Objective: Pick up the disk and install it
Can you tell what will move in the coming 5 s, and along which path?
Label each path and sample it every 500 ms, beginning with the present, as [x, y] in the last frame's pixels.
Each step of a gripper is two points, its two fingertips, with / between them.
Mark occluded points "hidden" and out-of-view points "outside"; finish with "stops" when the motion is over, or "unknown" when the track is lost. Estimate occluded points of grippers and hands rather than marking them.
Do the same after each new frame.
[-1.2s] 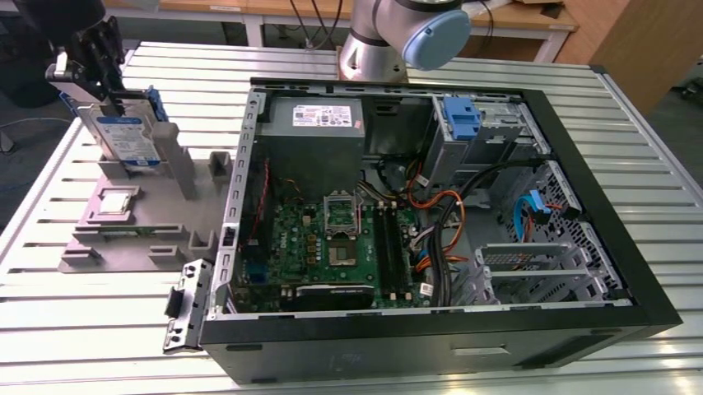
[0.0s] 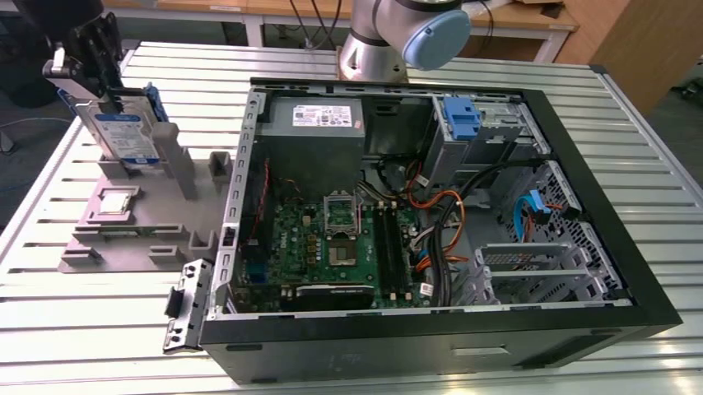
hard disk in blue caddy: [123, 129] [122, 127] [120, 124] [119, 122] [117, 119] [116, 117] [114, 114] [113, 111] [111, 108] [109, 104] [106, 100]
black two-finger gripper: [111, 112]/[115, 102] [109, 109]/[114, 99] [107, 106]/[112, 96] [106, 103]/[110, 93] [104, 100]/[108, 90] [102, 97]/[107, 87] [101, 94]/[105, 84] [99, 91]/[103, 81] [97, 87]/[101, 77] [94, 82]/[99, 72] [91, 77]/[95, 67]

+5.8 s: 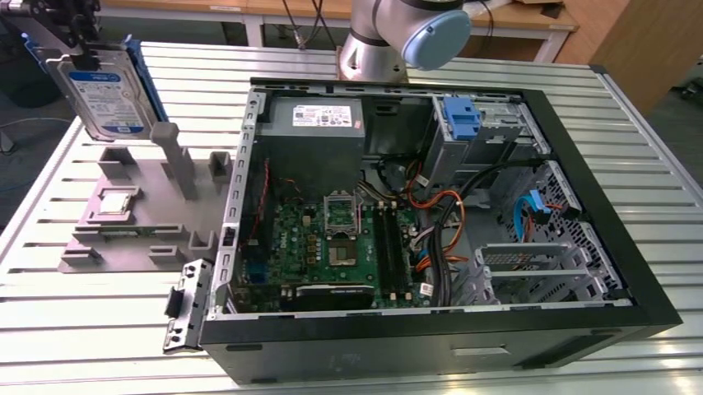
hard disk in blue caddy: [103, 93] [103, 93] [103, 92] [101, 89] [100, 86] [98, 83] [97, 80] [94, 75] [92, 70] [90, 66] [87, 60]
black two-finger gripper: [86, 69]/[90, 59] [86, 69]/[90, 59] [85, 68]/[90, 58] [83, 65]/[88, 55] [81, 61]/[85, 51] [79, 57]/[83, 47] [76, 52]/[81, 42] [73, 47]/[78, 37] [70, 41]/[74, 32] [67, 36]/[71, 26] [63, 29]/[67, 20]

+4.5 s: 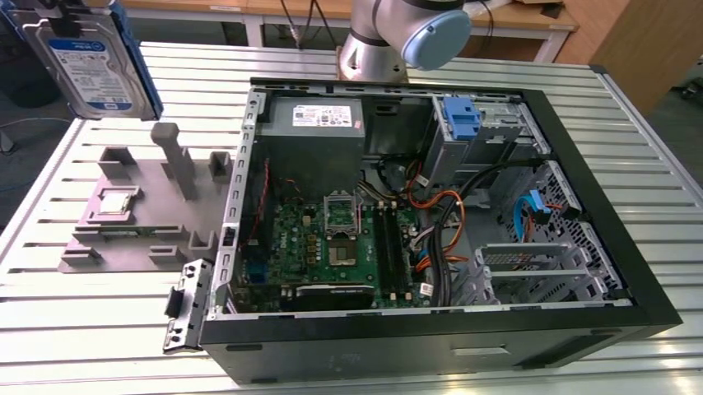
hard disk in blue caddy: [90, 66] [87, 60] [85, 55] [82, 49] [80, 44] [78, 40] [78, 39] stops
black two-finger gripper: [67, 36]/[71, 26] [63, 29]/[67, 20] [59, 22]/[63, 13] [55, 15]/[59, 6] [51, 9]/[56, 1] [49, 3]/[53, 0] [48, 2]/[53, 0] [48, 2]/[53, 0] [48, 2]/[53, 0] outside outside

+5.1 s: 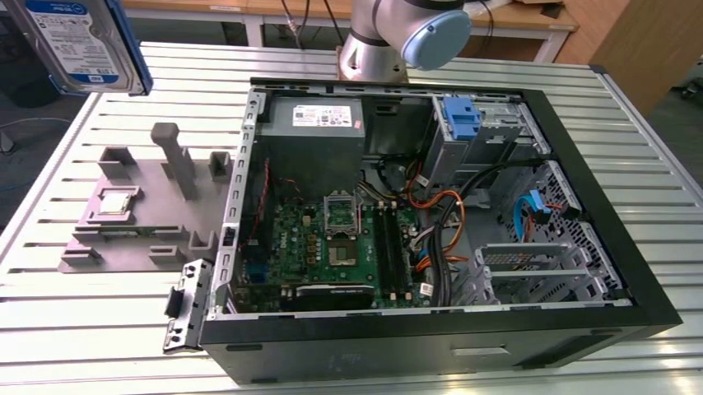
hard disk in blue caddy: [76, 34] [75, 32] [74, 30] [74, 30] [76, 30] [82, 30] [90, 31] [97, 31] [105, 31] [113, 32] [118, 32]

